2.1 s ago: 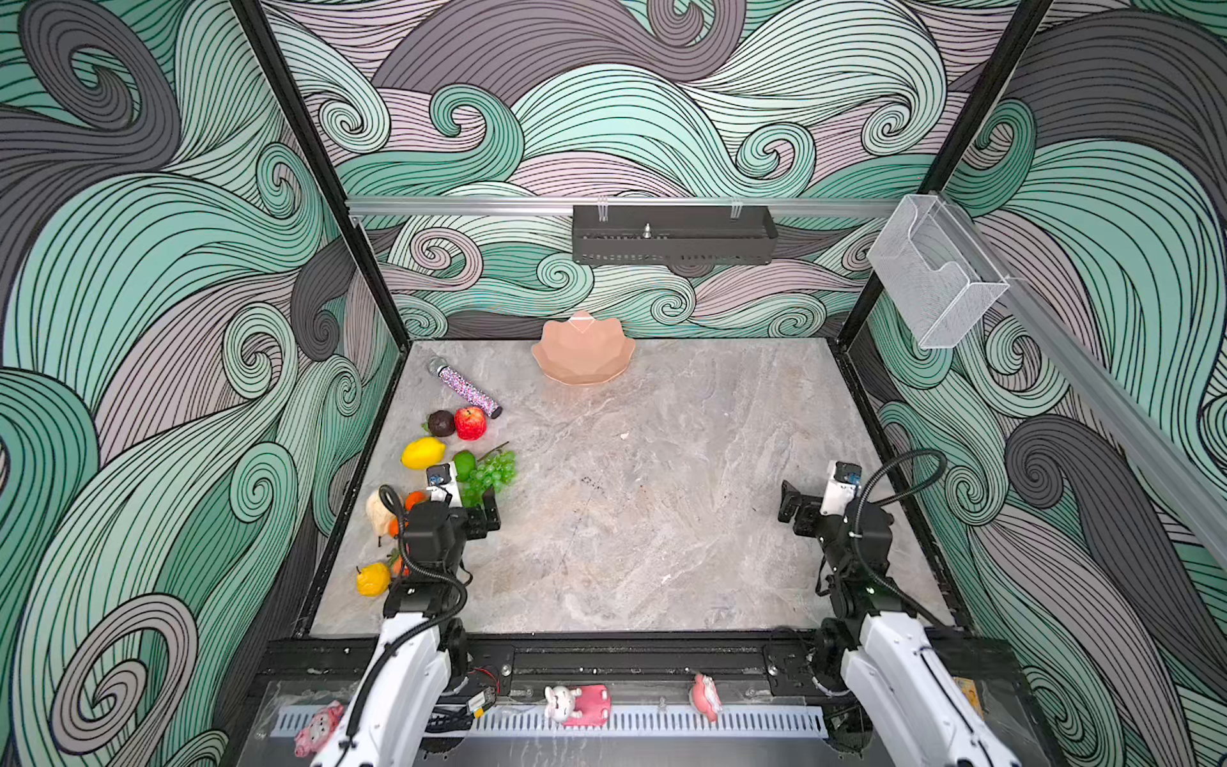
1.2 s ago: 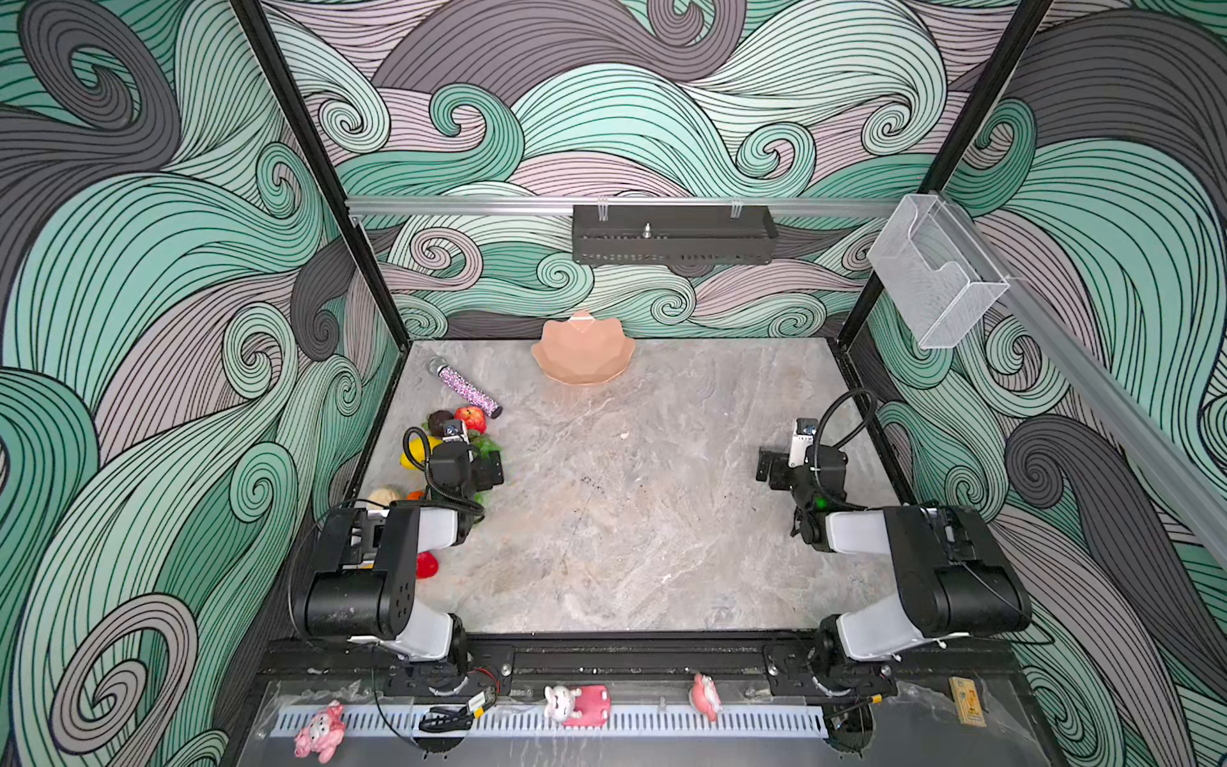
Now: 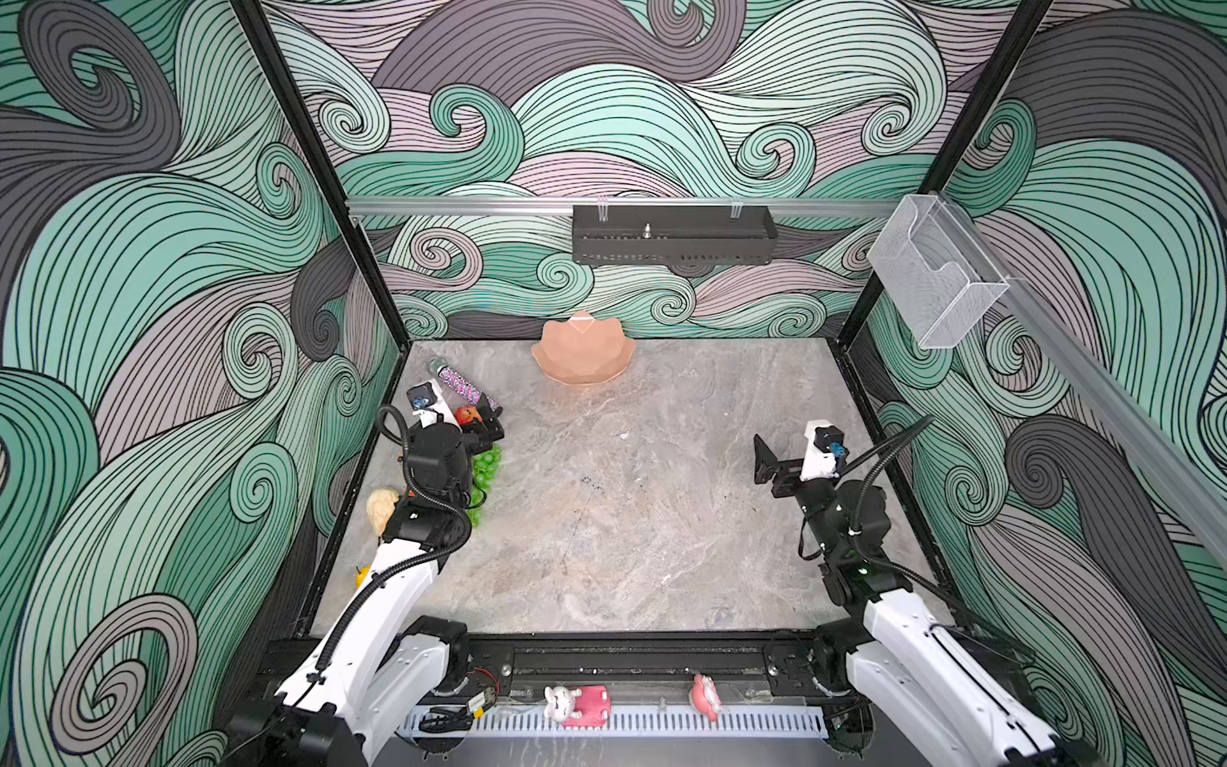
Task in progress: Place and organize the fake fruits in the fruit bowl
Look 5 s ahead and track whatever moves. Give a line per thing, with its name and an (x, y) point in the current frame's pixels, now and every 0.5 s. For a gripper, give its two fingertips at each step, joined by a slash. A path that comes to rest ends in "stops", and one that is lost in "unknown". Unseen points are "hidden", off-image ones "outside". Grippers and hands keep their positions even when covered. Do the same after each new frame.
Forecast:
pink scalloped bowl: (583, 351) (583, 351) (584, 351) (587, 352) (600, 365) (624, 410) (658, 464) (661, 482) stops
robot's left gripper: (434, 413)/(484, 396) (498, 397)/(537, 378) (545, 395)/(566, 378) (558, 382)/(565, 375) (566, 389)/(567, 388) (588, 433)/(589, 433) (612, 491)/(613, 490) (607, 500)/(619, 493) (585, 493)/(613, 481) (481, 449)/(515, 429) (451, 410)/(488, 394)
robot's right gripper: (757, 436)/(808, 430) (764, 463)/(805, 470) (744, 469)/(782, 477) (737, 470)/(774, 477) (729, 469)/(765, 475) stops

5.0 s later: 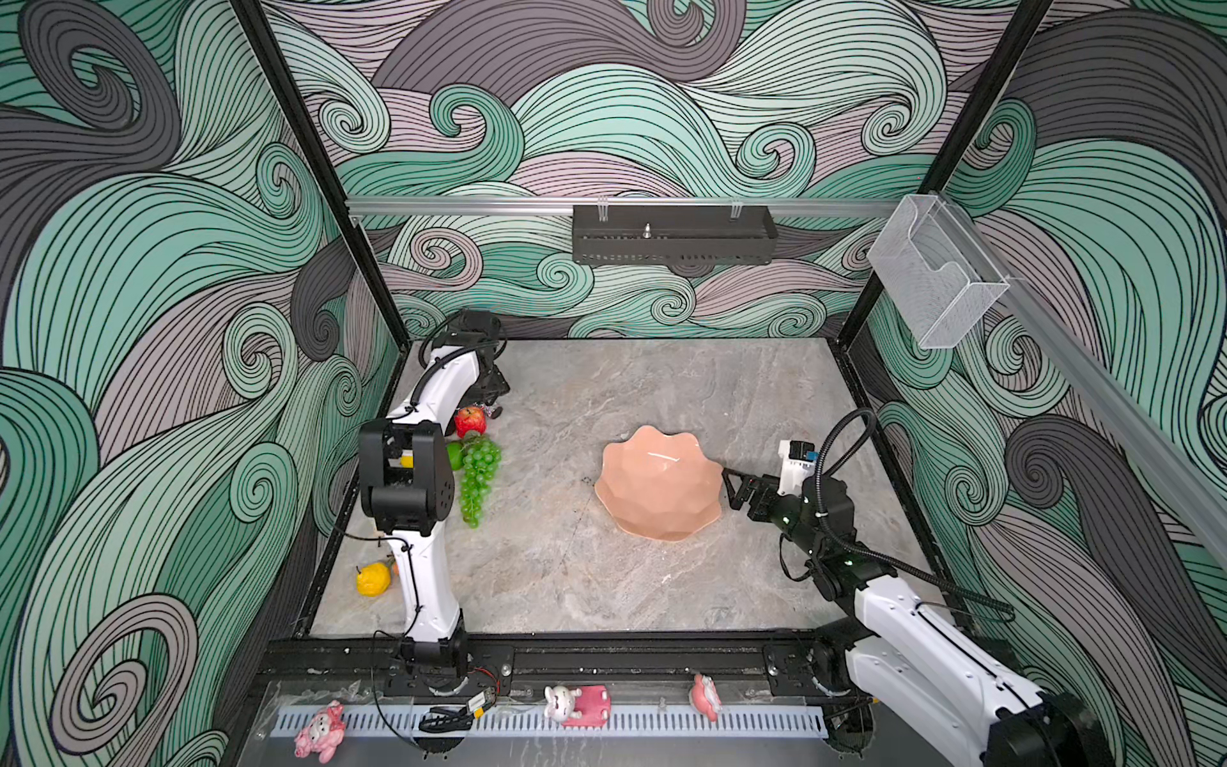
red apple: (470, 422) (470, 422) (470, 422) (469, 421) (490, 413) (568, 414) (642, 458) (657, 484) stops
robot's left gripper: (452, 410)/(489, 394) (455, 425)/(489, 412) (456, 428)/(487, 417) (459, 428)/(483, 420) (463, 414)/(486, 404) (564, 411)/(588, 409) (639, 467)/(662, 475) (642, 479)/(664, 490) (644, 481)/(668, 493) (639, 480)/(673, 497) (620, 447)/(664, 460)

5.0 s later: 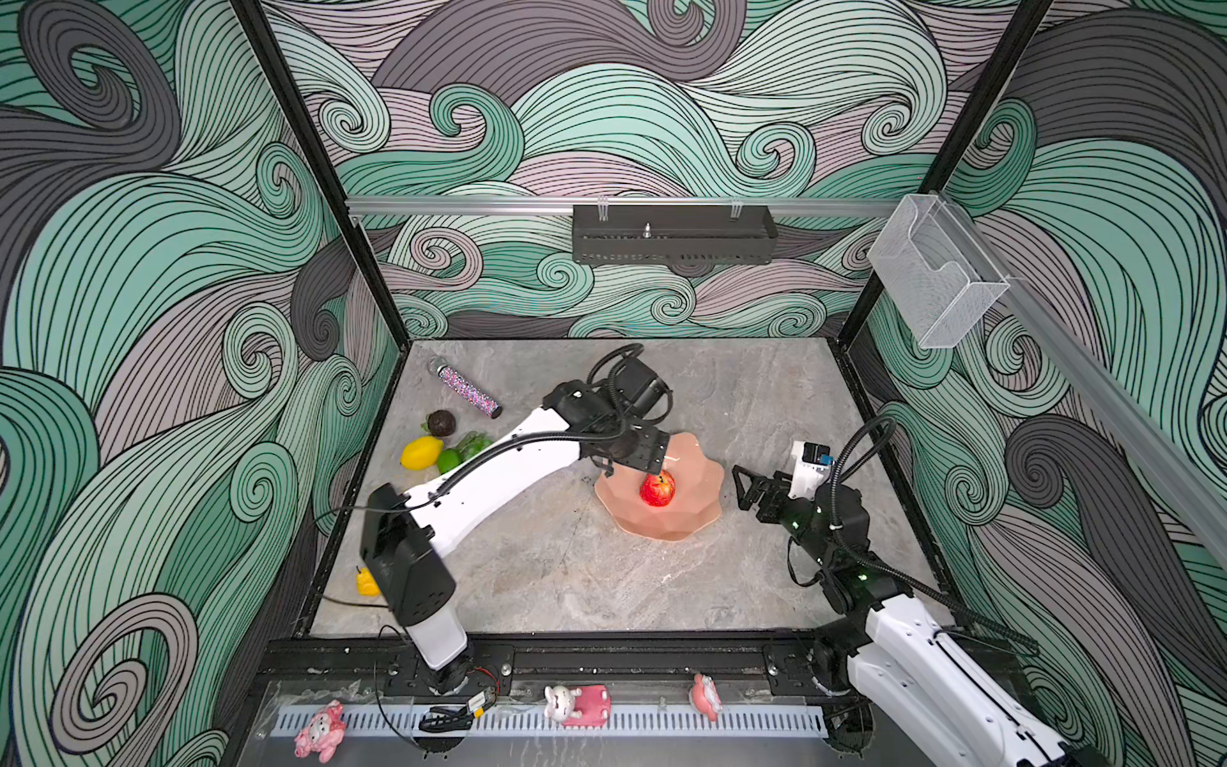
cream pear: hidden hidden (385, 510) (385, 510) (386, 510) (389, 507) (395, 500) (402, 483) (468, 453) (562, 433) (636, 445)
robot's left gripper: (613, 444)/(658, 457) (443, 439)/(492, 421) (372, 488)/(409, 451) (367, 525)/(399, 487) (366, 517)/(396, 485) (373, 517)/(404, 485) (386, 516)/(409, 491) (396, 498)/(417, 474) (426, 446)/(443, 420) (568, 437)/(582, 414) (639, 457)/(651, 434)
robot's right gripper: (734, 469)/(774, 473) (736, 471)/(775, 476) (736, 469)/(775, 476) (735, 469)/(773, 476) (734, 470)/(772, 478) (734, 470)/(772, 478) (735, 469)/(773, 476) (735, 469)/(773, 476) (720, 470)/(754, 472) (694, 474)/(721, 470) (671, 476)/(693, 464)

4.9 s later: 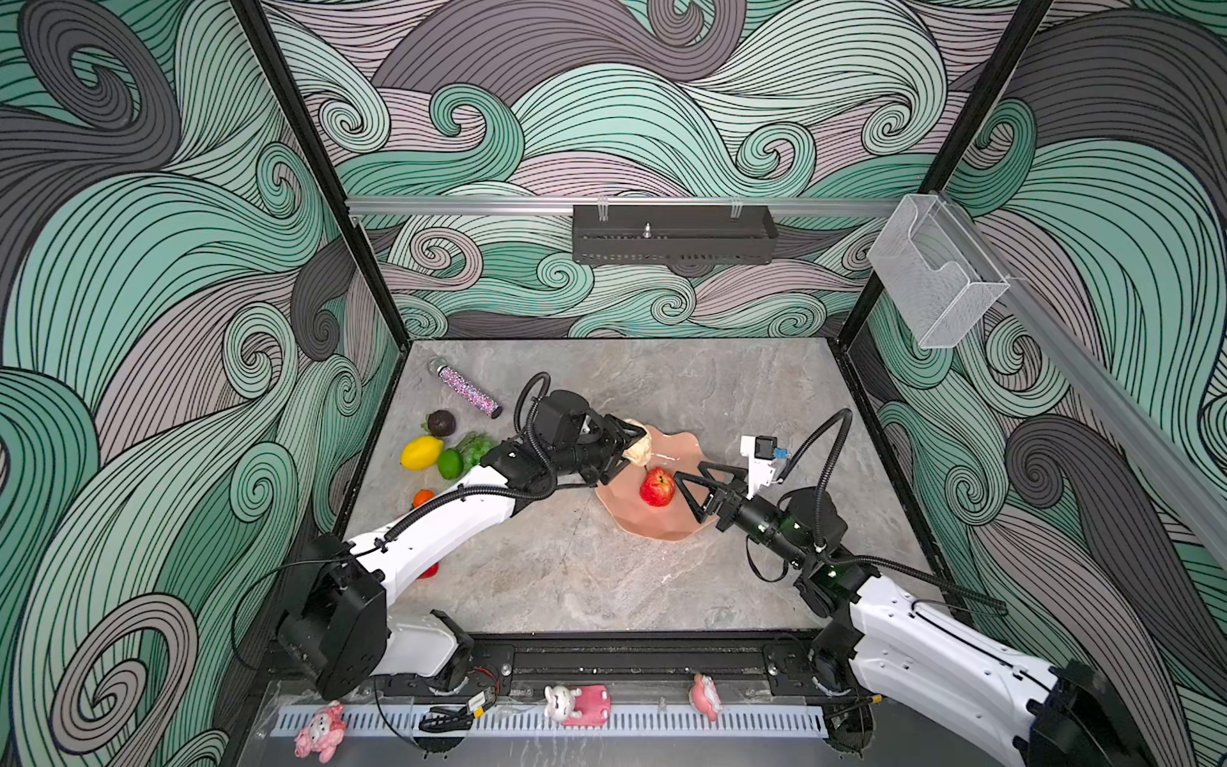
cream pear: (633, 445) (652, 447) (664, 447) (673, 447) (675, 448) (676, 452) (679, 459) (688, 485) (692, 500) (686, 503) (678, 503)
robot's left gripper: (631, 458)/(645, 435) (652, 465)/(662, 440) (667, 467)/(676, 441) (673, 463)/(679, 436) (675, 463)/(680, 437) (672, 471)/(680, 441) (640, 478)/(663, 445) (537, 463)/(578, 449) (502, 477)/(548, 468) (485, 478)/(531, 466) (483, 479)/(529, 466)
robot's right gripper: (675, 476)/(698, 465) (660, 470)/(681, 454) (654, 468)/(671, 451) (660, 463)/(671, 449) (665, 460)/(675, 447) (667, 466)/(677, 455) (672, 474)/(687, 465) (683, 495)/(703, 486) (694, 515)/(715, 506) (687, 518)/(707, 507) (676, 513)/(695, 501)

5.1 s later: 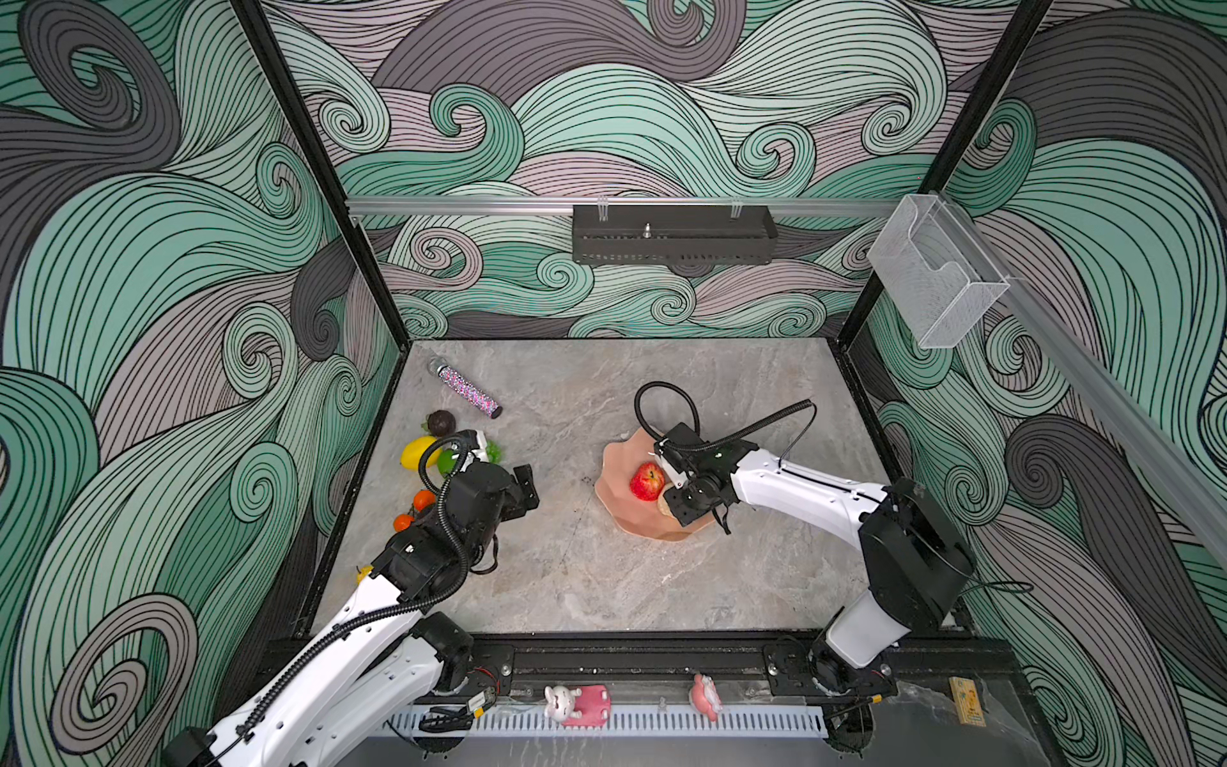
robot's left gripper: (483, 480)/(529, 468) (482, 481)/(529, 468) (482, 482)/(529, 468) (483, 482)/(529, 469) (484, 482)/(529, 469) (486, 487)/(532, 474) (440, 480)/(486, 456) (406, 473)/(442, 437) (417, 473)/(438, 434) (420, 470)/(436, 436) (414, 476)/(430, 442)
robot's right gripper: (675, 512)/(694, 500) (668, 512)/(694, 495) (671, 511)/(691, 497) (667, 508)/(689, 494) (662, 509)/(693, 493) (666, 496)/(702, 478) (702, 514)/(745, 495) (706, 533)/(747, 517) (703, 527)/(745, 511) stops

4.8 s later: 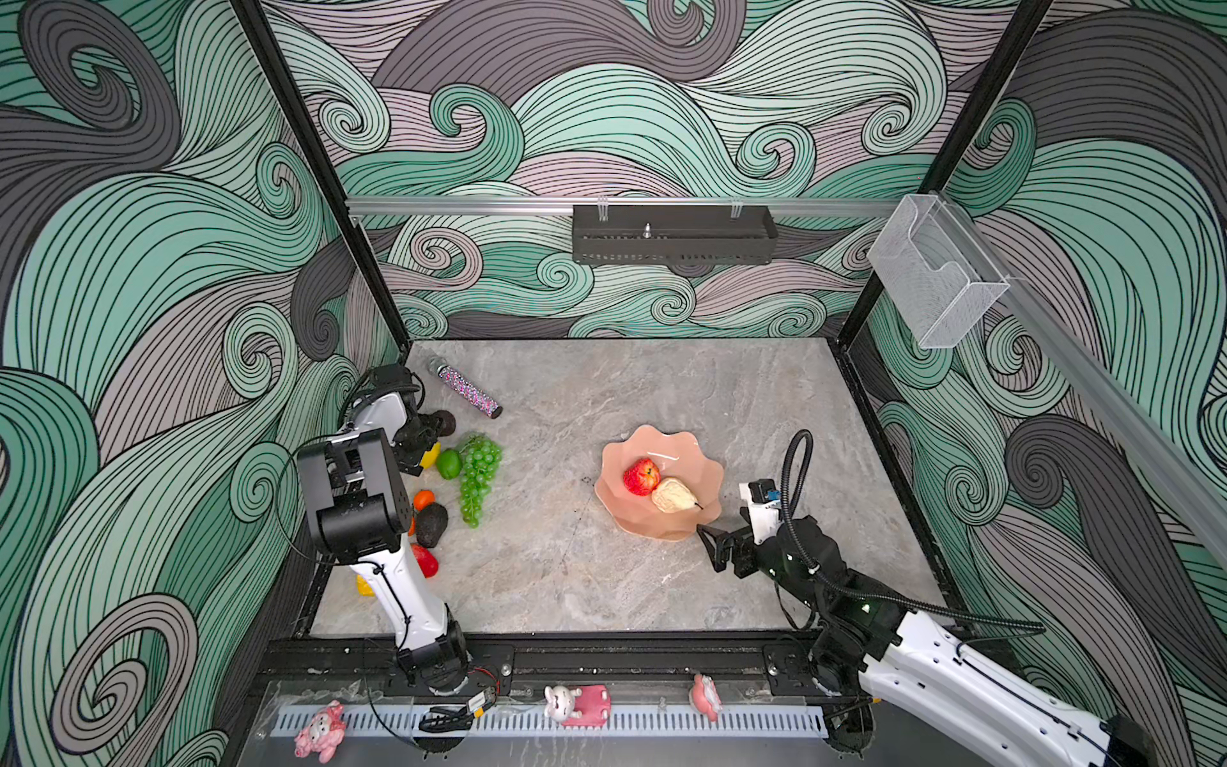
yellow lemon: (420, 453) (416, 453) (413, 449) (428, 437) (512, 424) (605, 440) (649, 472) (681, 492) (691, 495) (692, 495) (696, 476)
robot's left gripper: (418, 472)/(433, 440) (412, 477)/(429, 445) (410, 470)/(426, 442) (414, 450)/(430, 422) (518, 435)/(534, 408) (600, 449)/(626, 437) (652, 477)/(675, 490) (678, 496)/(694, 523) (683, 495)/(698, 524) (686, 498)/(700, 529) (646, 478)/(674, 512)
robot's right gripper: (698, 528)/(739, 511) (697, 528)/(737, 512) (696, 528)/(736, 511) (695, 529)/(736, 512) (673, 512)/(707, 498) (693, 502)/(730, 497) (714, 496)/(754, 500) (690, 496)/(723, 502) (681, 502)/(711, 508) (682, 505)/(704, 508) (697, 487)/(722, 485)

